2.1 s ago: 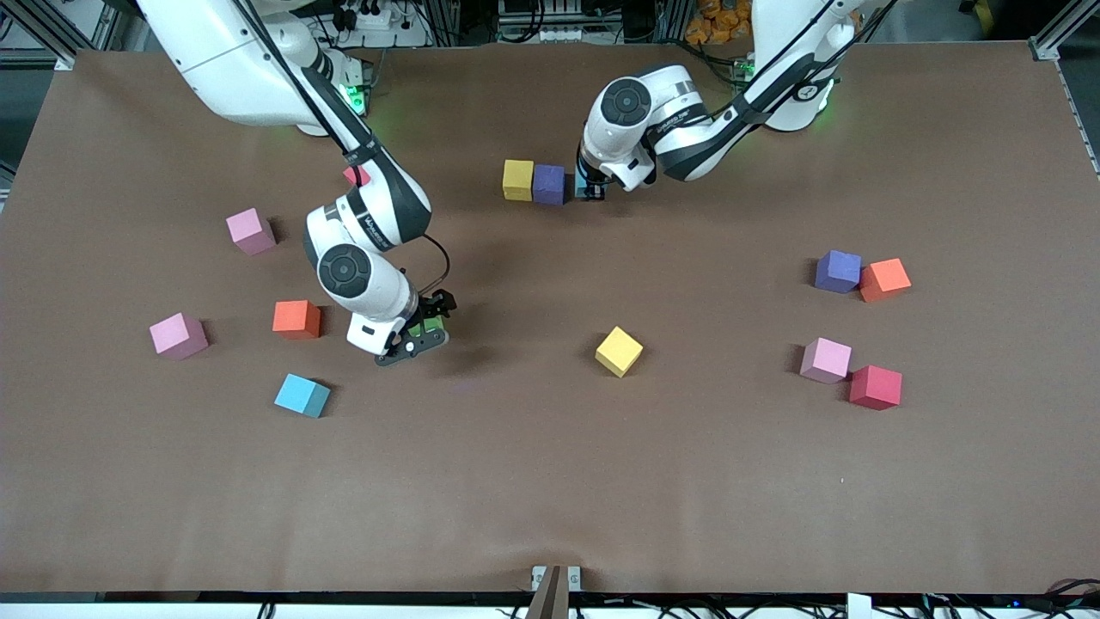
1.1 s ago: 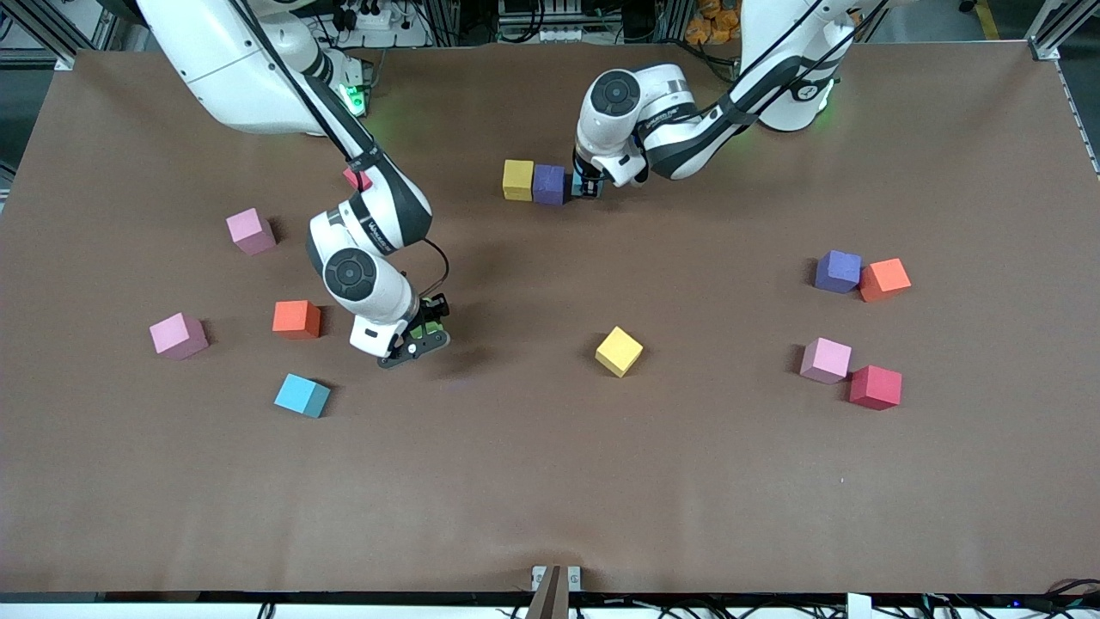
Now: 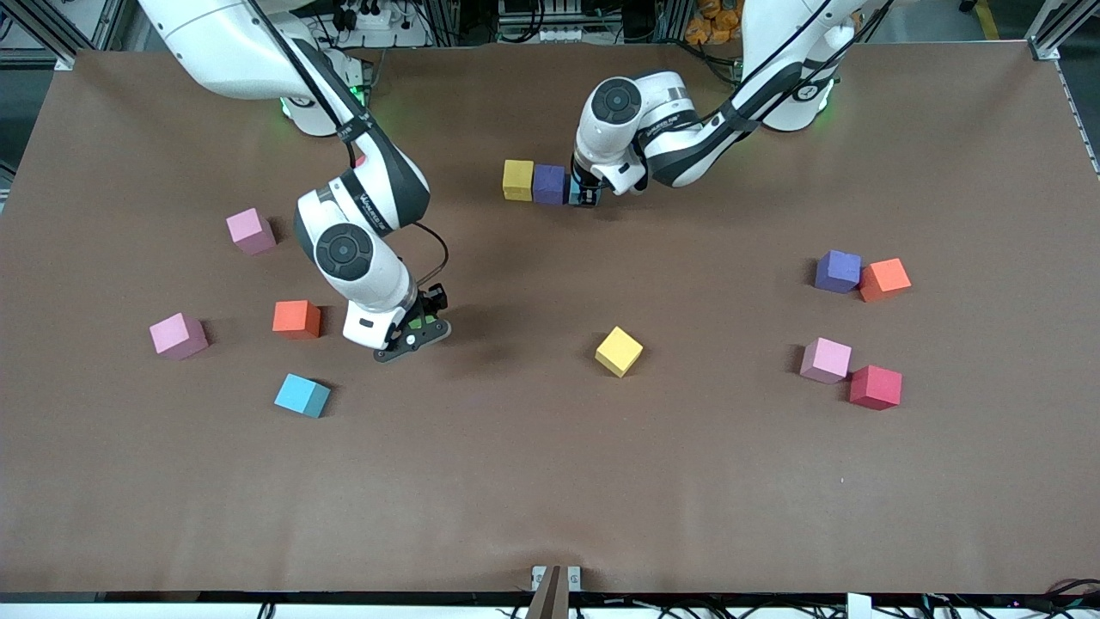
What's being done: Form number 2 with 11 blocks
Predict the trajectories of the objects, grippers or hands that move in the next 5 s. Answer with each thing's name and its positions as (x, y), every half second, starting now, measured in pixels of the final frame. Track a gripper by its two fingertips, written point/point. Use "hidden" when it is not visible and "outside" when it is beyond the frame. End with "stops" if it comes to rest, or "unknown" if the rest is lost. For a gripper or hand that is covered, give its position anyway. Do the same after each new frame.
green block: (421, 316) (421, 316) (421, 316) (421, 316) (420, 317) (414, 321) (405, 326) (405, 328) (386, 334) (399, 328) (424, 319)
robot's right gripper: (406, 328)/(433, 316) (406, 327)/(432, 315) (406, 327)/(432, 315) (406, 328)/(432, 315) (406, 328)/(431, 316) (400, 337)/(426, 325) (394, 345)/(422, 333) (395, 348)/(423, 336) (378, 350)/(406, 338) (387, 344)/(414, 331) (409, 334)/(437, 321)

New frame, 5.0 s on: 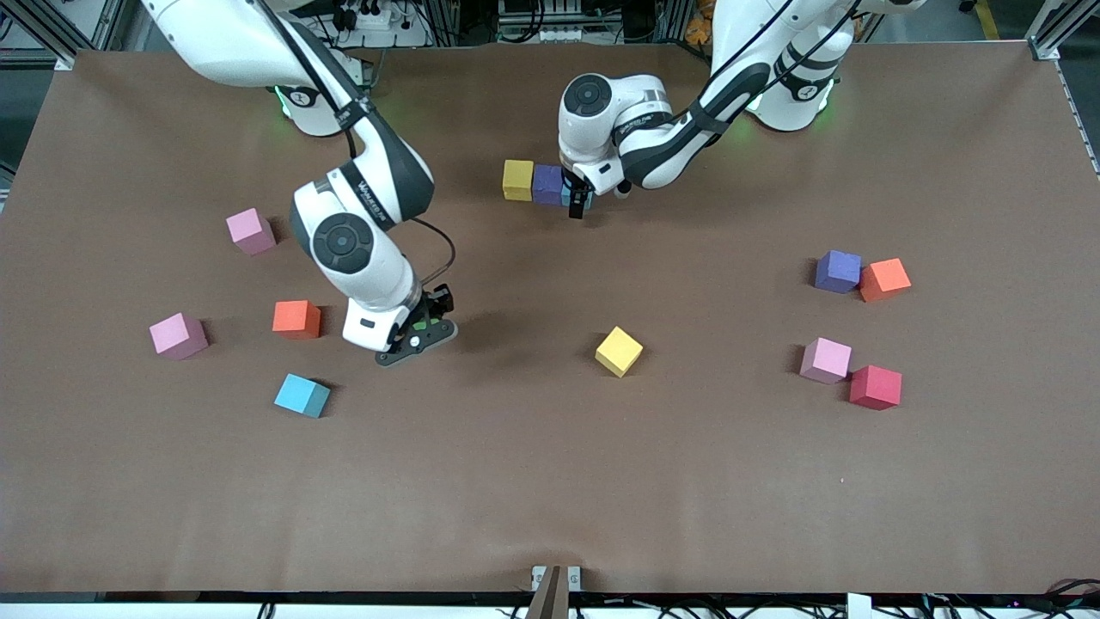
green block: (426, 318) (455, 301) (445, 307) (447, 306) (470, 291) (531, 245) (569, 219) (569, 225) (572, 222) stops
robot's left gripper: (577, 213)/(582, 175) (573, 213)/(579, 176) (572, 209)/(579, 172) (589, 219)/(595, 179) (629, 275)/(641, 232) (660, 355)/(677, 311) (680, 384)/(708, 344) (658, 383)/(689, 346) (637, 373)/(669, 338) (619, 374)/(648, 338) (613, 373)/(640, 336)
robot's right gripper: (411, 333)/(439, 320) (443, 313)/(471, 302) (430, 320)/(459, 310) (430, 320)/(458, 310) (455, 303)/(483, 294) (510, 256)/(538, 251) (555, 232)/(581, 233) (555, 236)/(580, 238) (558, 231)/(584, 233) stops

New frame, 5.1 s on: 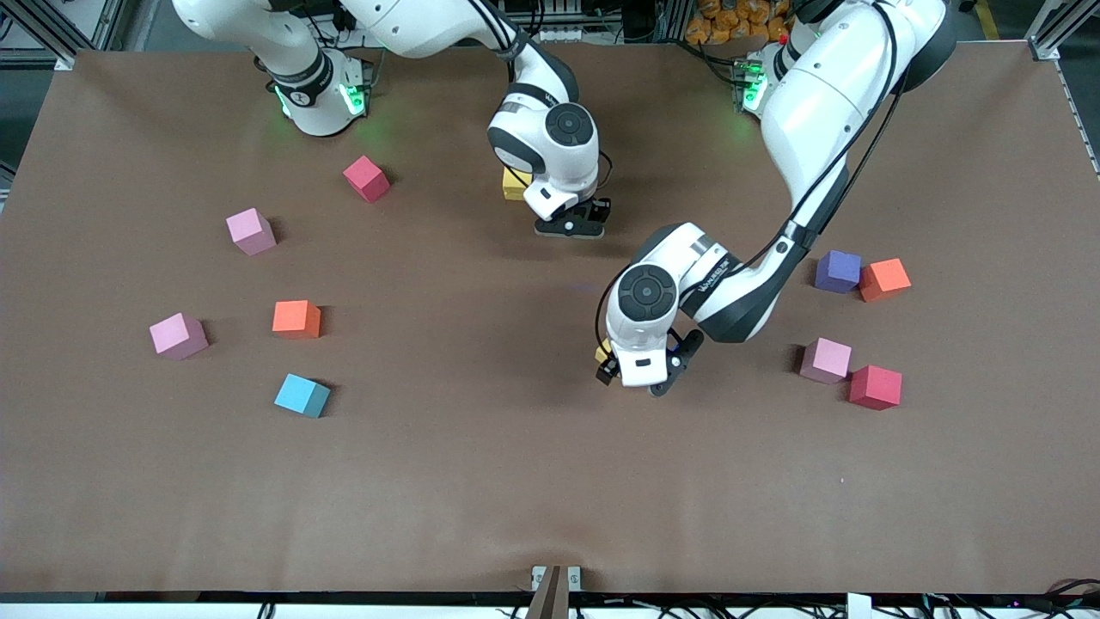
yellow block: (619, 351) (619, 351) (619, 351) (619, 351) (619, 351) (619, 351) (617, 351) (613, 352) (596, 341) (583, 326) (581, 305)
robot's left gripper: (612, 372)/(639, 335) (614, 372)/(641, 335) (615, 372)/(642, 335) (612, 373)/(638, 336) (604, 370)/(631, 334) (606, 370)/(630, 337) (609, 369)/(628, 342) (606, 367)/(622, 346) (585, 355)/(605, 337) (563, 332)/(585, 318) (558, 311)/(582, 300)
robot's right gripper: (563, 224)/(588, 225) (563, 223)/(588, 224) (551, 219)/(592, 222) (553, 220)/(595, 223) (550, 223)/(593, 227) (507, 260)/(552, 269) (434, 314)/(476, 333) (365, 336)/(405, 360) (293, 355)/(332, 379) (264, 385)/(301, 408) (263, 397)/(303, 414)

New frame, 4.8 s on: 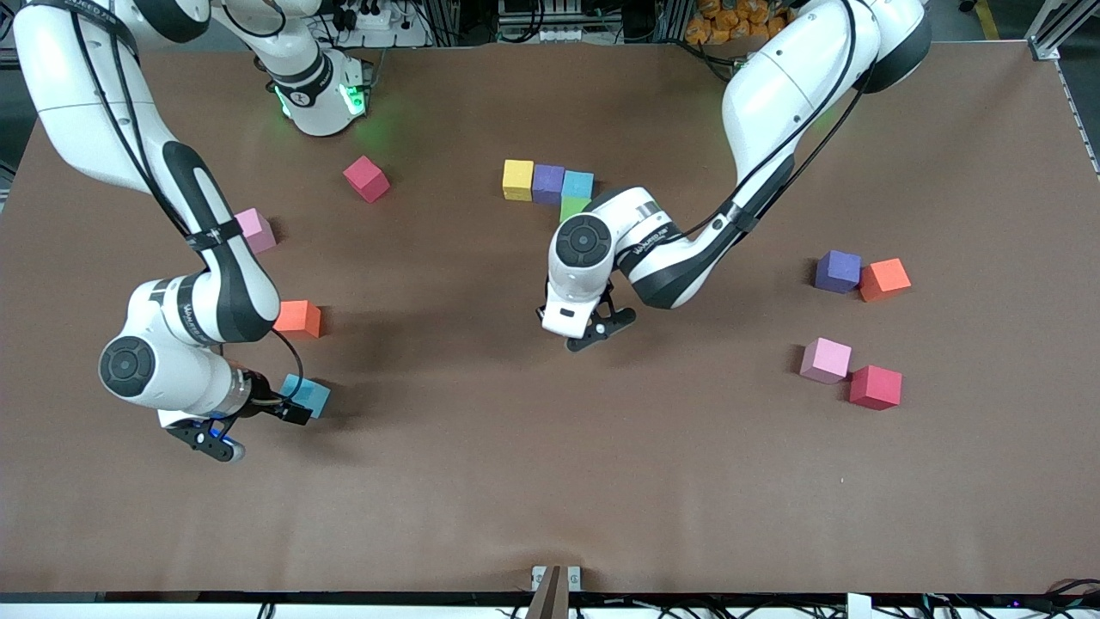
yellow block: (581, 315) (581, 285) (579, 277) (577, 268) (577, 259) (576, 253) (575, 249) stops
light blue block: (302, 395) (302, 395) (302, 395) (302, 395) (302, 395) (313, 395) (339, 390) (361, 383) (368, 380) stops
robot's left gripper: (560, 320)/(584, 308) (558, 290)/(584, 283) (562, 286)/(589, 283) (558, 277)/(584, 276) (560, 262)/(586, 262) (560, 258)/(585, 259) (561, 252)/(586, 253) (560, 249)/(585, 250) (561, 247)/(585, 248) (558, 246)/(588, 247) (552, 249)/(595, 248)
robot's right gripper: (267, 395)/(306, 414) (261, 402)/(301, 417) (265, 401)/(305, 415) (273, 393)/(312, 407) (281, 388)/(320, 401) (300, 390)/(325, 399) (335, 384)/(357, 395) (358, 376)/(380, 388) (361, 373)/(382, 385) stops

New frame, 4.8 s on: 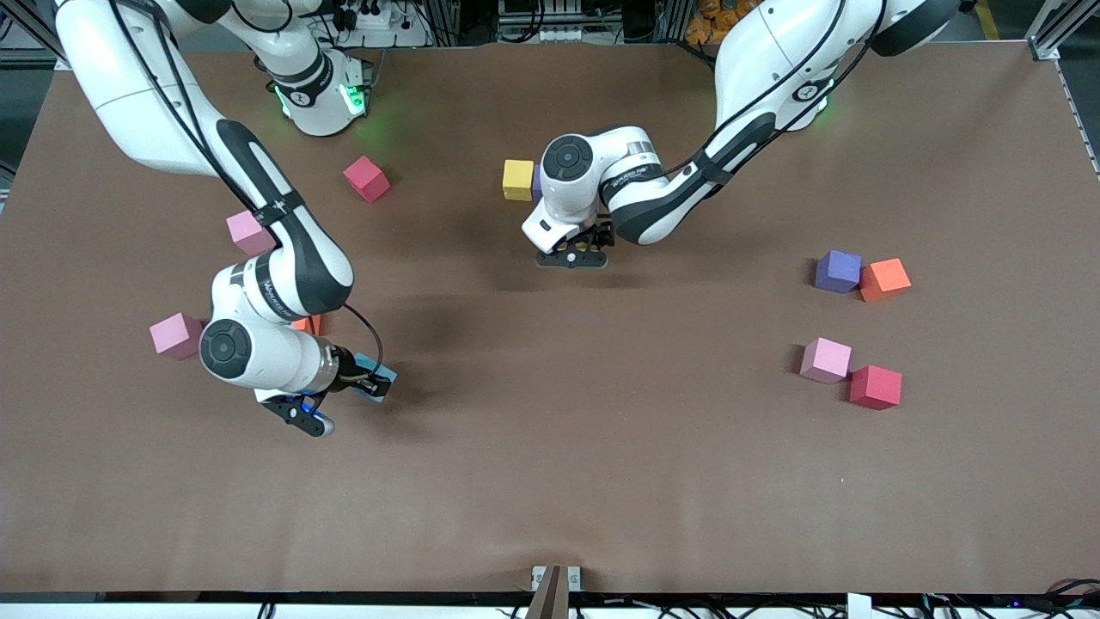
light blue block: (371, 378) (383, 374) (428, 358) (451, 328) (462, 284) (473, 259) (491, 252) (510, 246) (524, 242) (529, 241) (536, 239)
robot's left gripper: (553, 248)/(596, 248) (552, 251)/(597, 248) (585, 267)/(633, 255) (673, 322)/(719, 301) (765, 356)/(811, 334) (794, 371)/(844, 358) (811, 376)/(864, 375) (815, 373)/(867, 381) (806, 368)/(856, 381) (825, 362)/(874, 379) (815, 352)/(861, 368)
robot's right gripper: (362, 371)/(385, 384) (372, 369)/(395, 381) (417, 352)/(440, 364) (438, 325)/(460, 340) (458, 268)/(479, 285) (463, 244)/(478, 265) (487, 243)/(494, 267) (512, 236)/(515, 259) (526, 234)/(528, 257) (531, 233)/(532, 257) (540, 231)/(541, 254)

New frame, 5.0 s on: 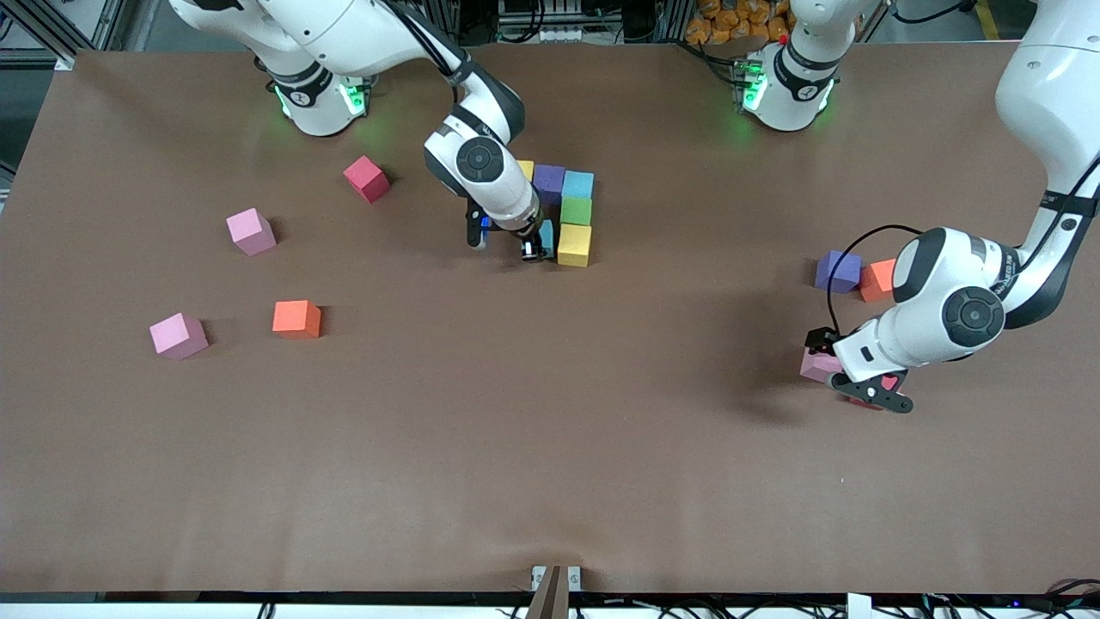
robot's left gripper: (814, 351)/(861, 368) (813, 350)/(859, 366) (814, 349)/(860, 365) (814, 351)/(860, 366) (813, 352)/(858, 367) (809, 353)/(853, 367) (810, 355)/(850, 367) (812, 356)/(848, 367) (814, 358)/(844, 367) (814, 360)/(843, 368) (798, 364)/(828, 369)

